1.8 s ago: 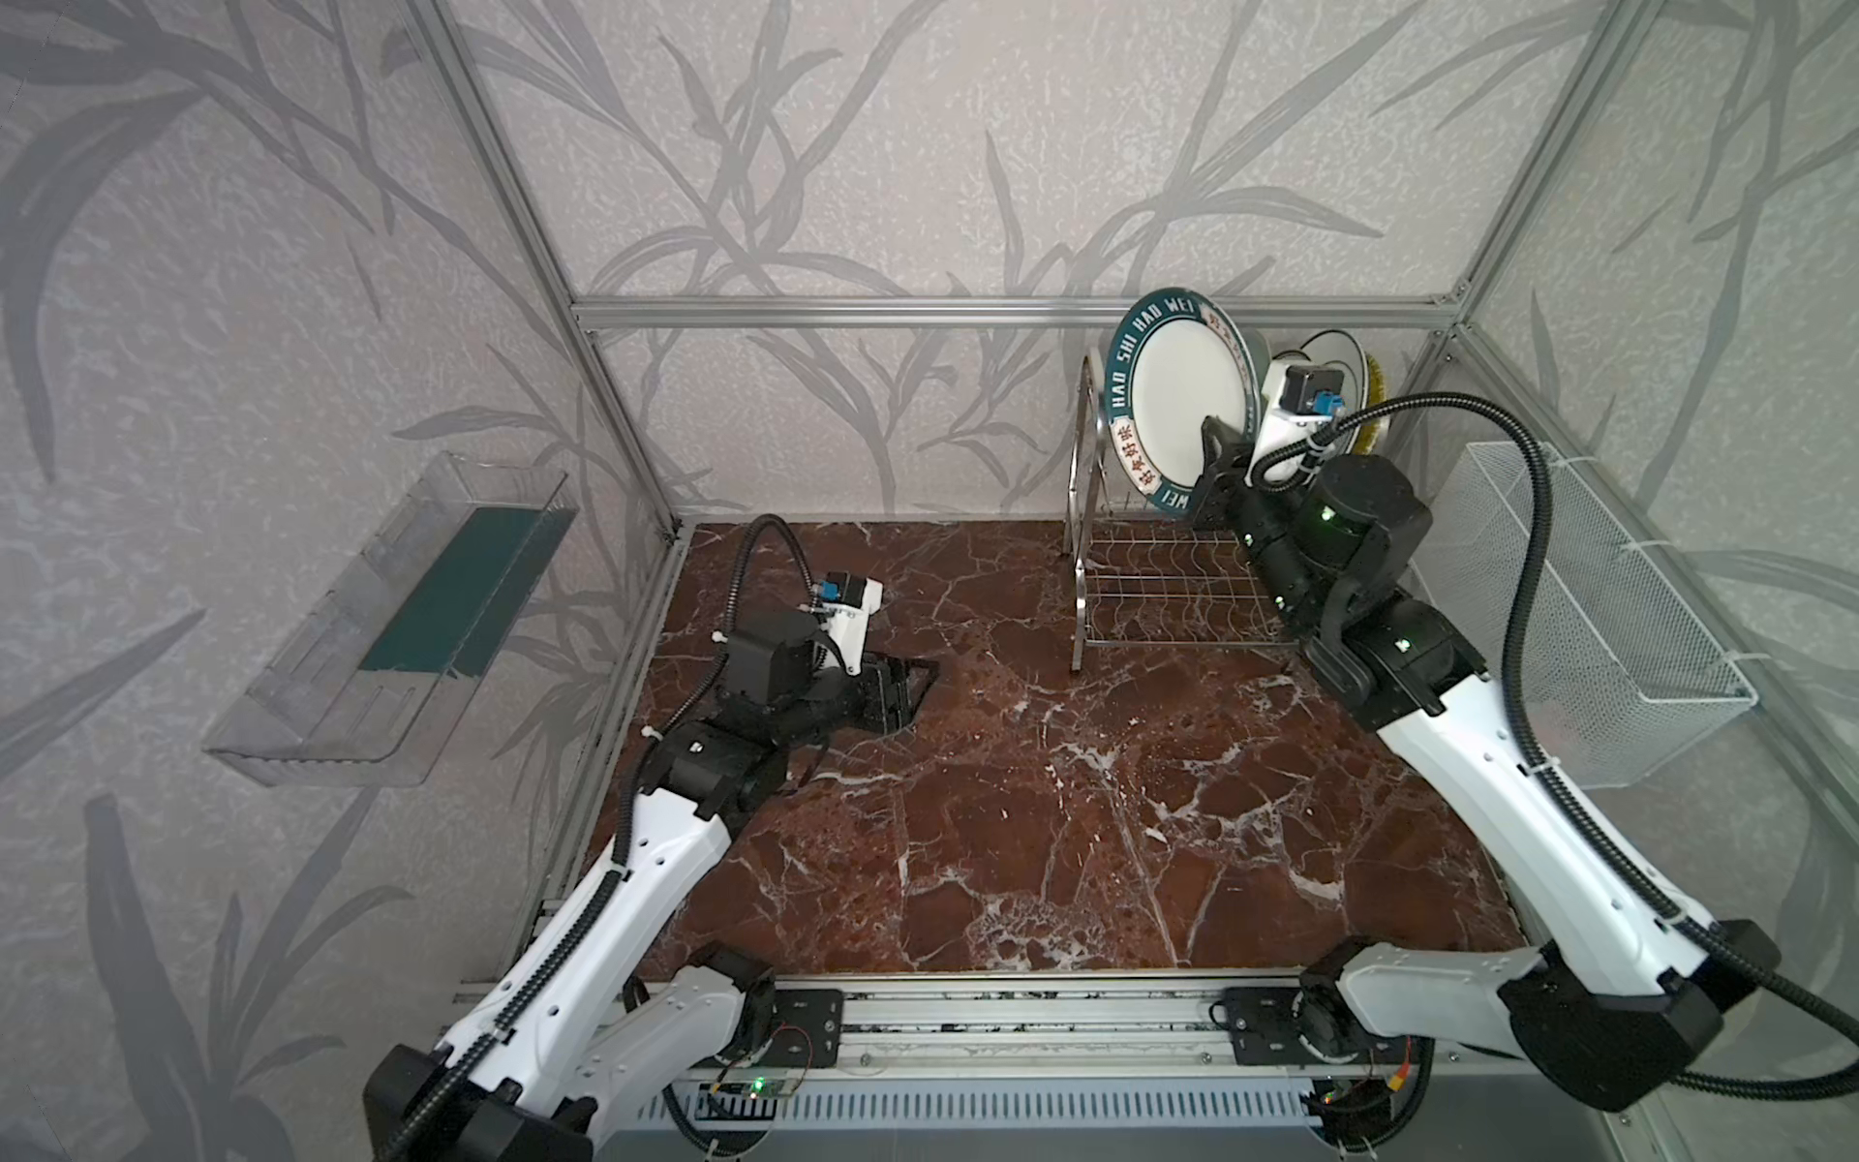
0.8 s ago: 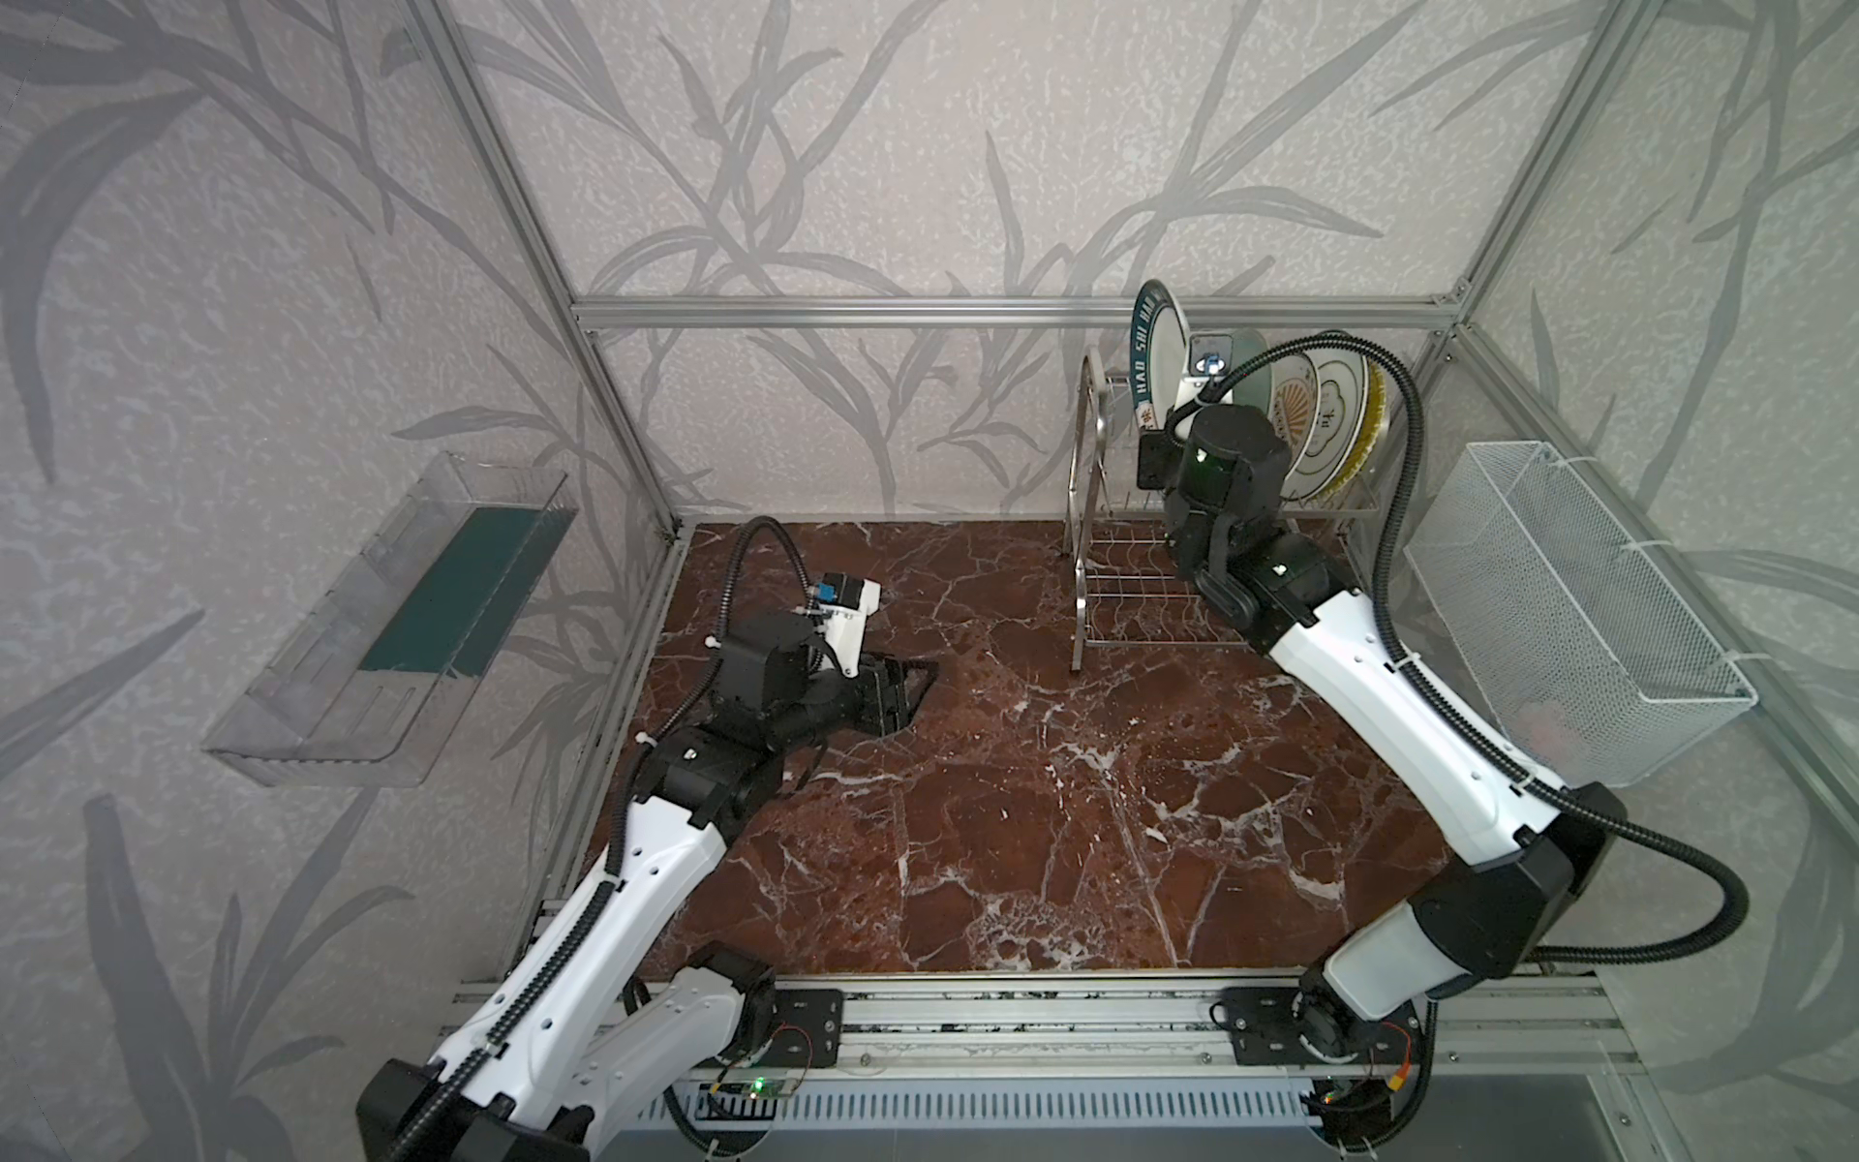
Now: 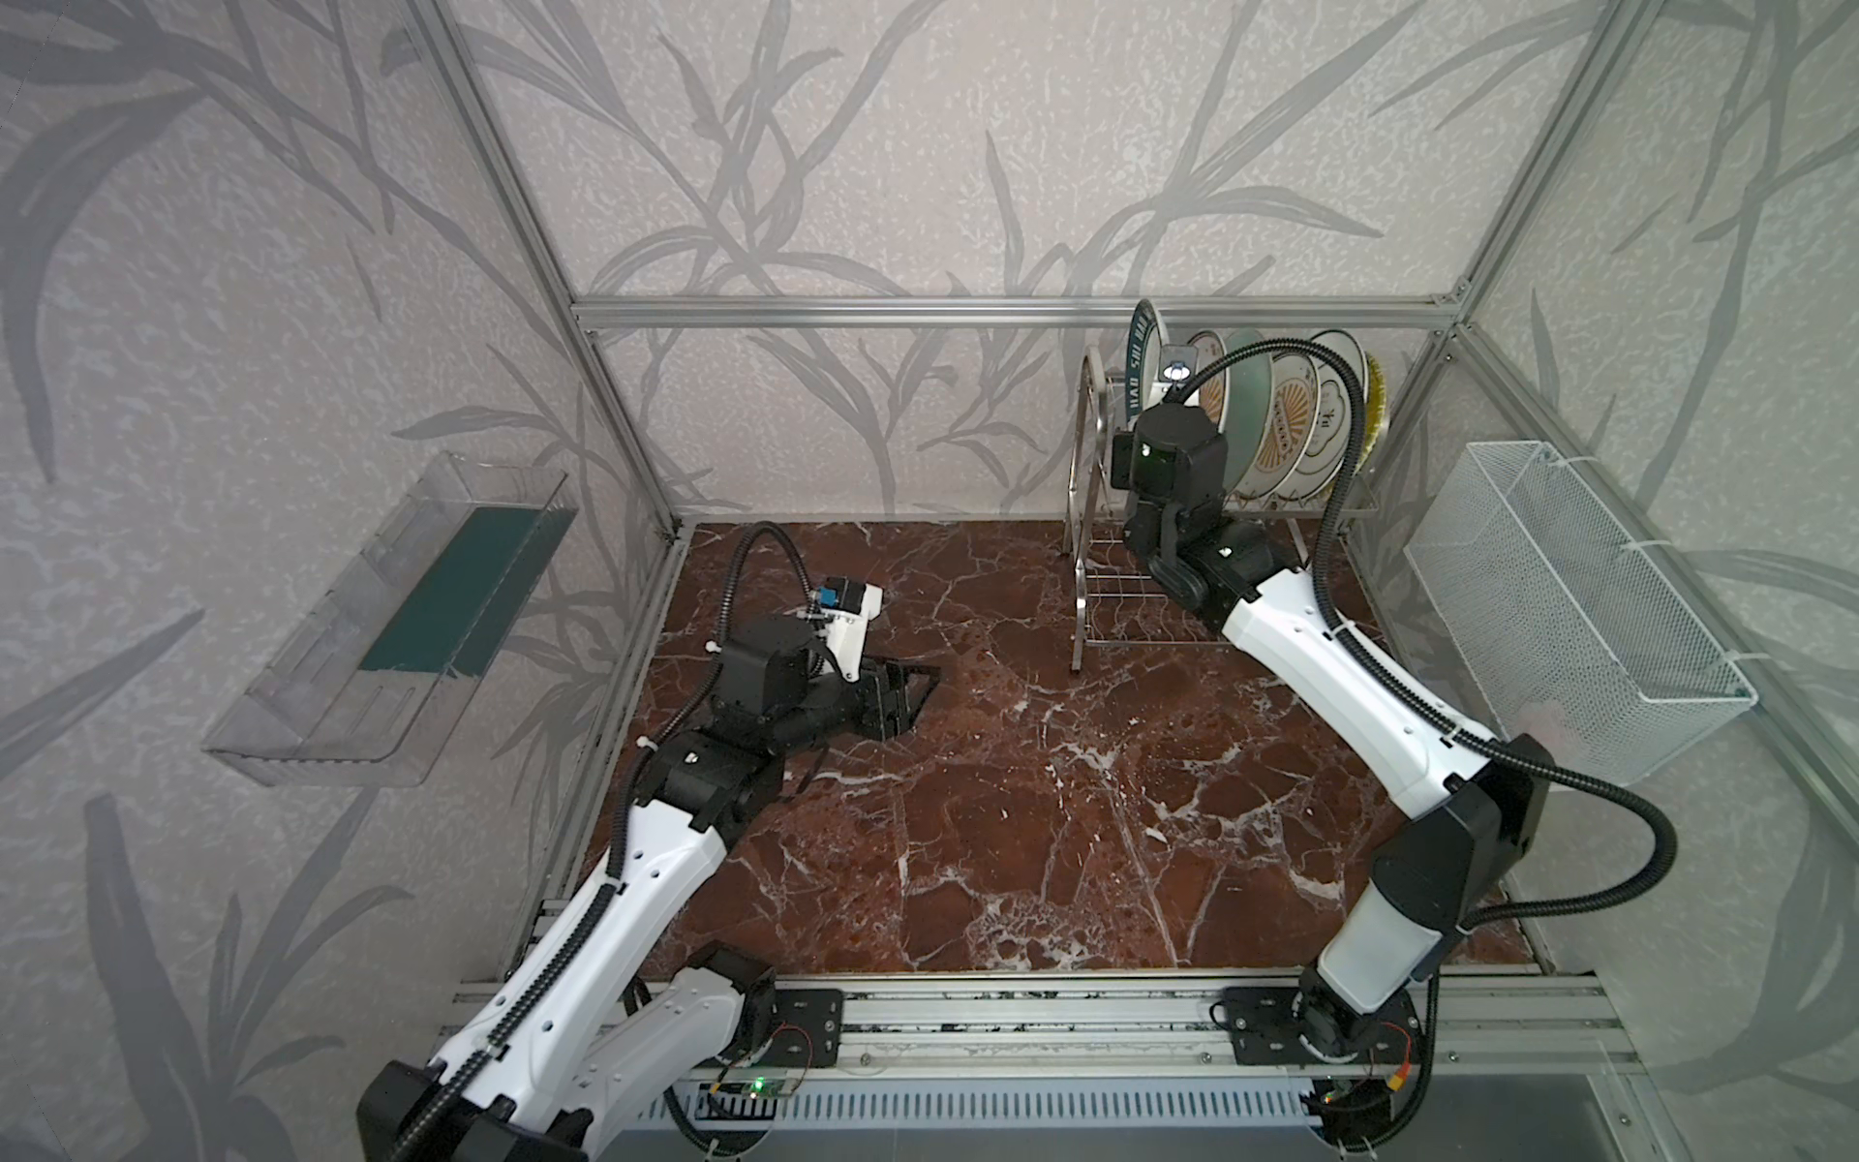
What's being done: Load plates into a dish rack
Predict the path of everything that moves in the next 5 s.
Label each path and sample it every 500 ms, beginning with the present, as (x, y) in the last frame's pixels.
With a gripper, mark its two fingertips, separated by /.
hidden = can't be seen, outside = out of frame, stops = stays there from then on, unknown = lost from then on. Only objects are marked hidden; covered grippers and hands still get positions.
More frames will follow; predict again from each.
robot's right gripper: (1169, 408)/(1183, 409) (1153, 429)/(1166, 430) (1156, 431)/(1169, 432) (1161, 429)/(1173, 431) (1155, 428)/(1168, 429) (1143, 428)/(1168, 430) (1126, 422)/(1178, 426) (1139, 390)/(1207, 394) (1145, 415)/(1226, 415) (1143, 507)/(1238, 494) (1143, 604)/(1228, 591)

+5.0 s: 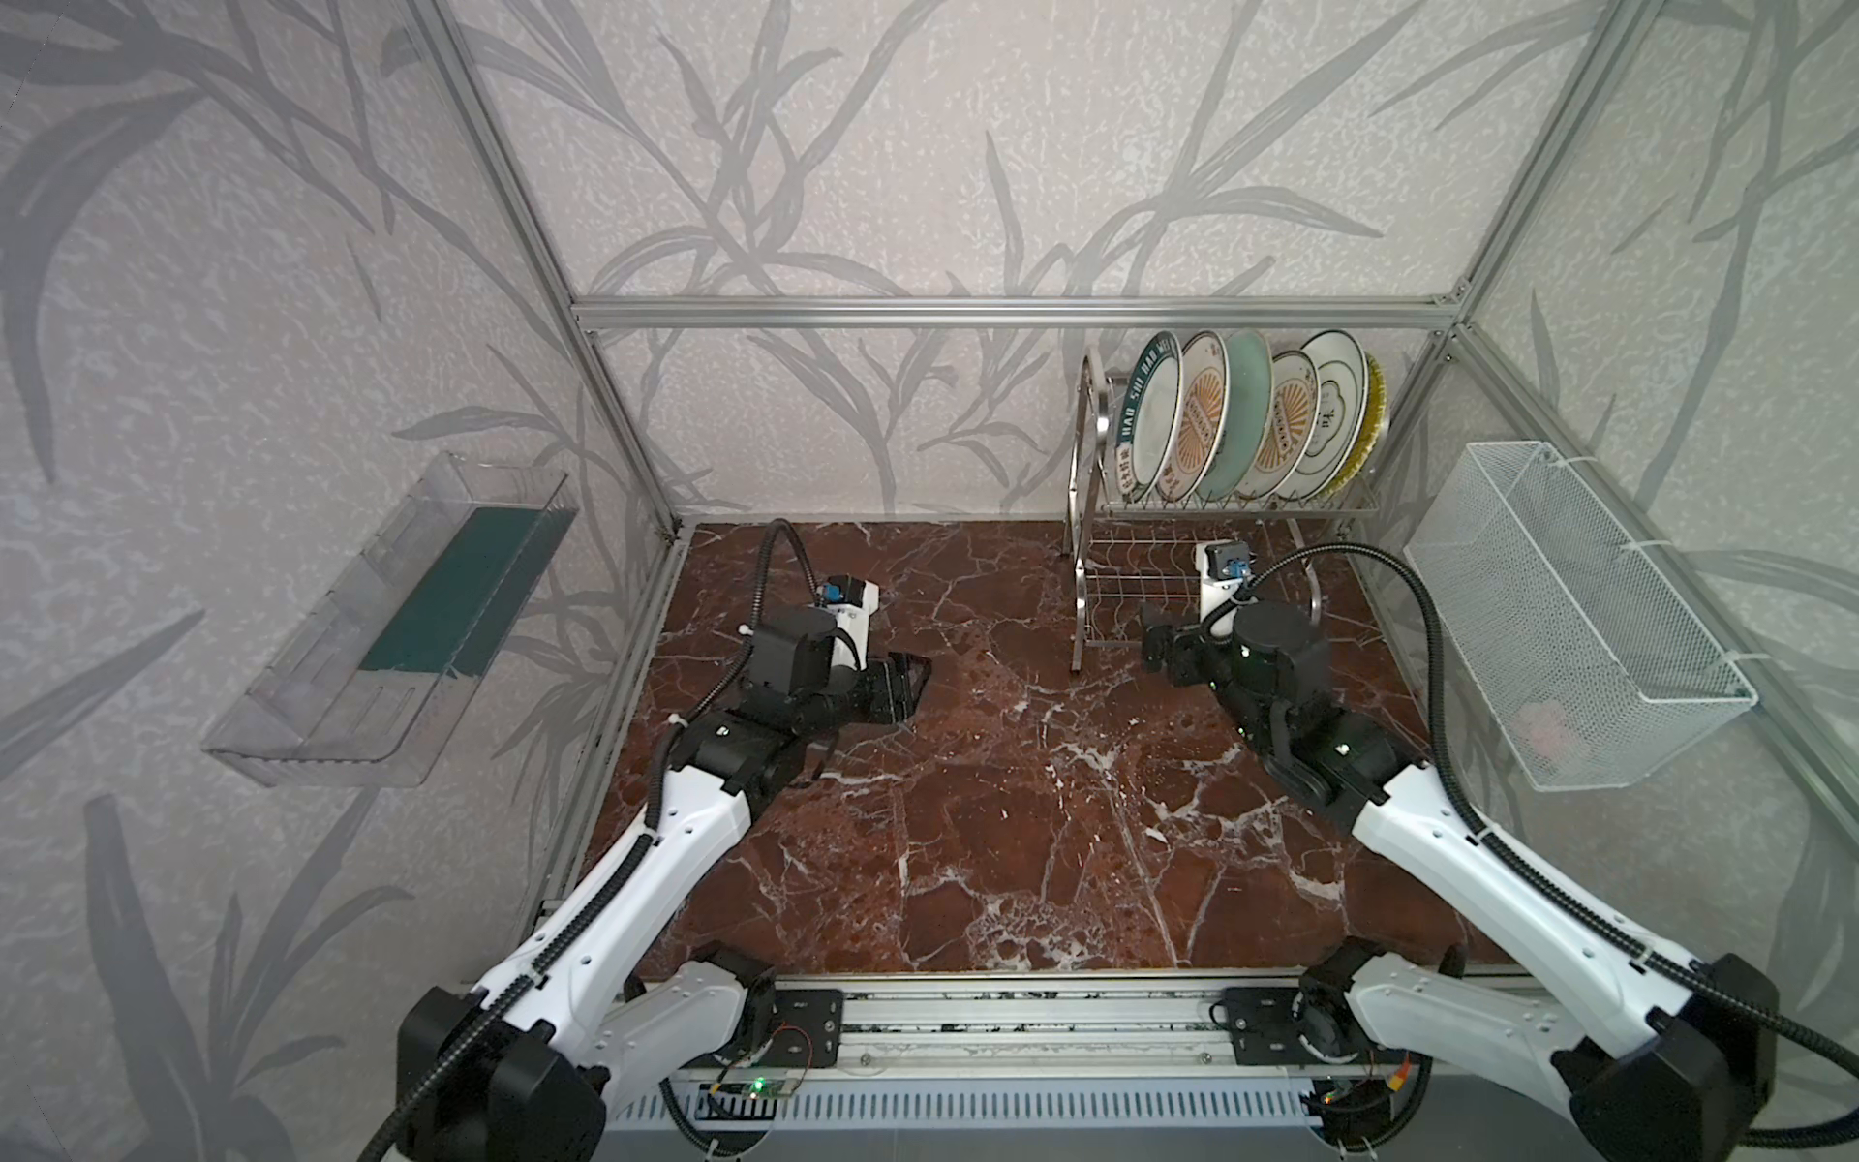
robot's left gripper: (891, 663)/(929, 665) (894, 667)/(932, 666) (881, 673)/(924, 671) (856, 673)/(922, 666) (836, 670)/(904, 661) (814, 678)/(884, 666) (760, 662)/(835, 657) (719, 685)/(788, 672) (729, 679)/(791, 669) stops
robot's right gripper: (1143, 604)/(1228, 592) (1181, 654)/(1261, 655) (1203, 674)/(1279, 682) (1212, 671)/(1287, 682) (1226, 668)/(1301, 683) (1225, 668)/(1298, 683) (1233, 666)/(1306, 682) (1250, 661)/(1326, 678) stops

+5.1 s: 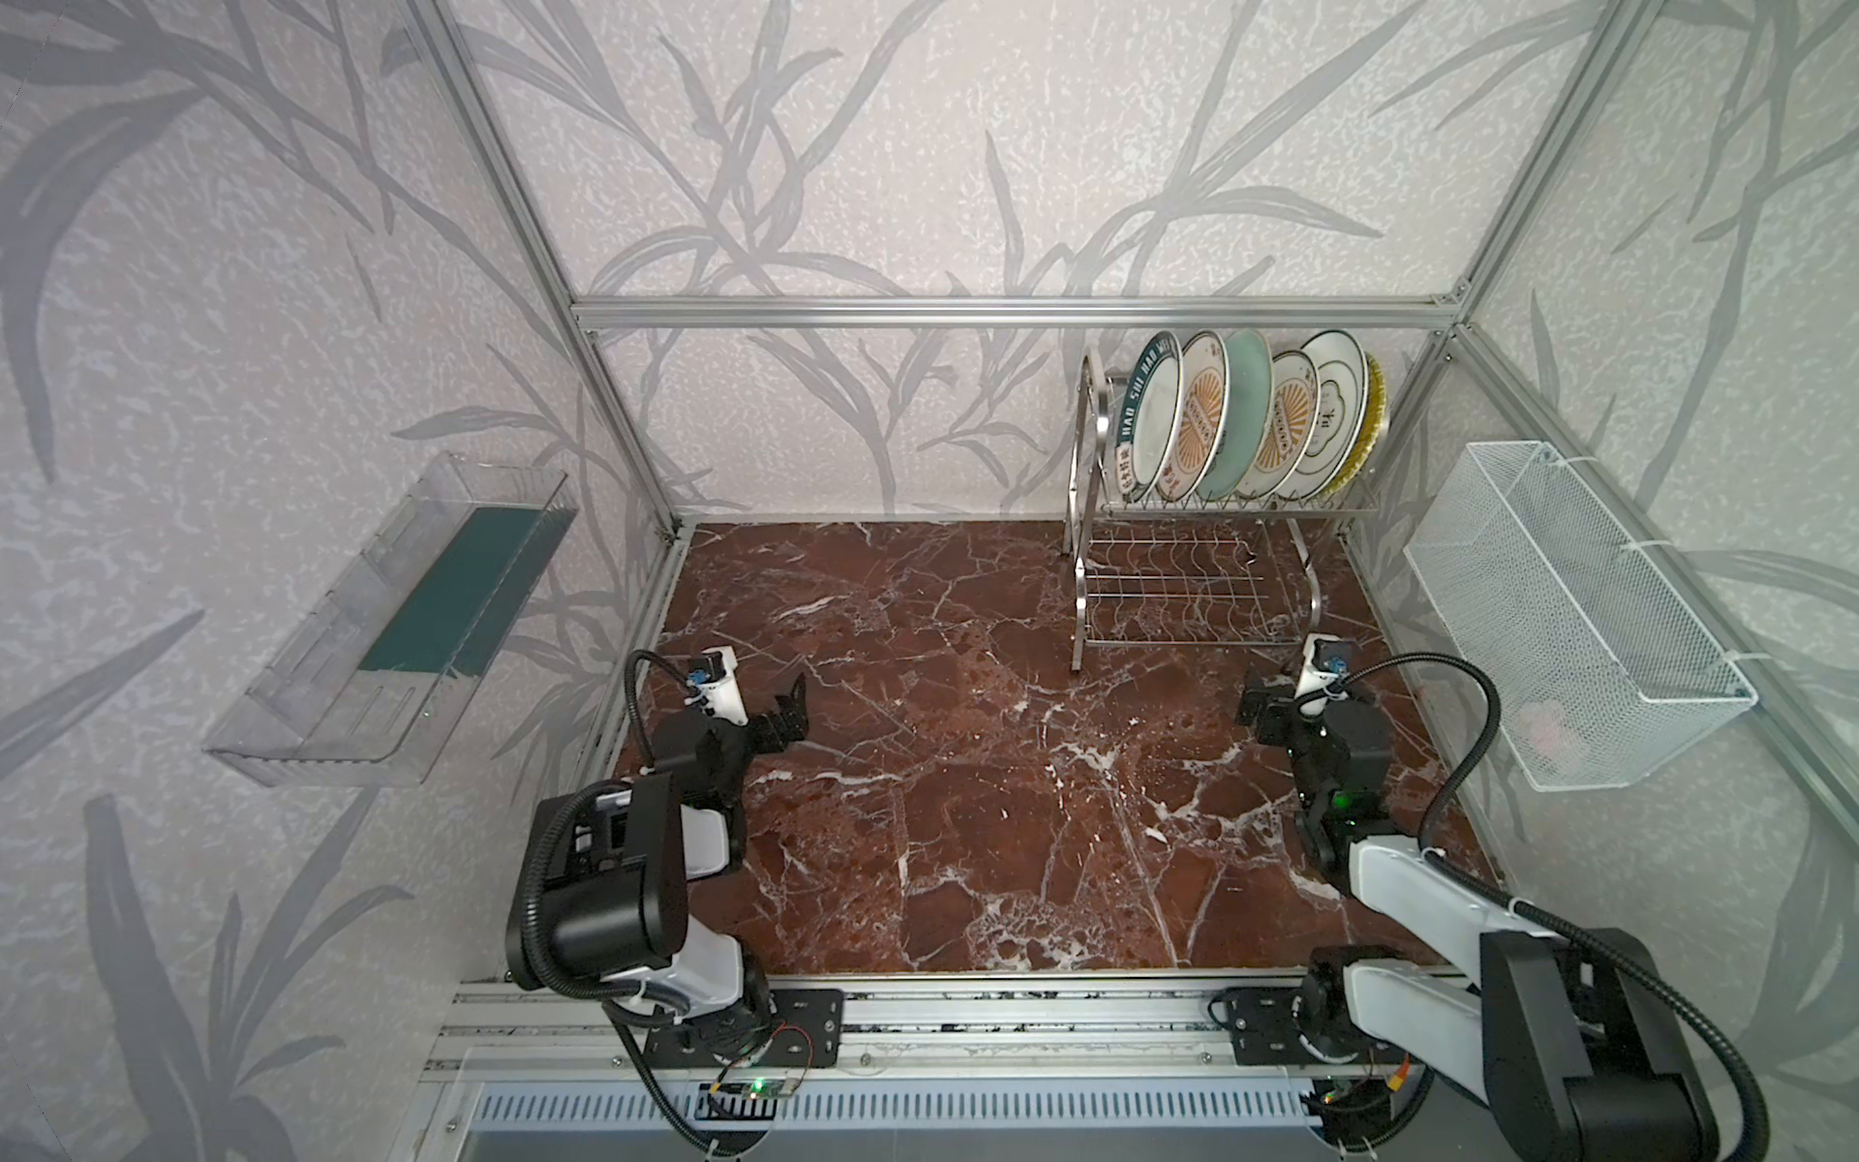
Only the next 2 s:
robot's right gripper: (1253, 667)/(1332, 675) (1249, 674)/(1328, 680) (1247, 673)/(1327, 678) (1210, 691)/(1282, 688) (1200, 674)/(1272, 670)

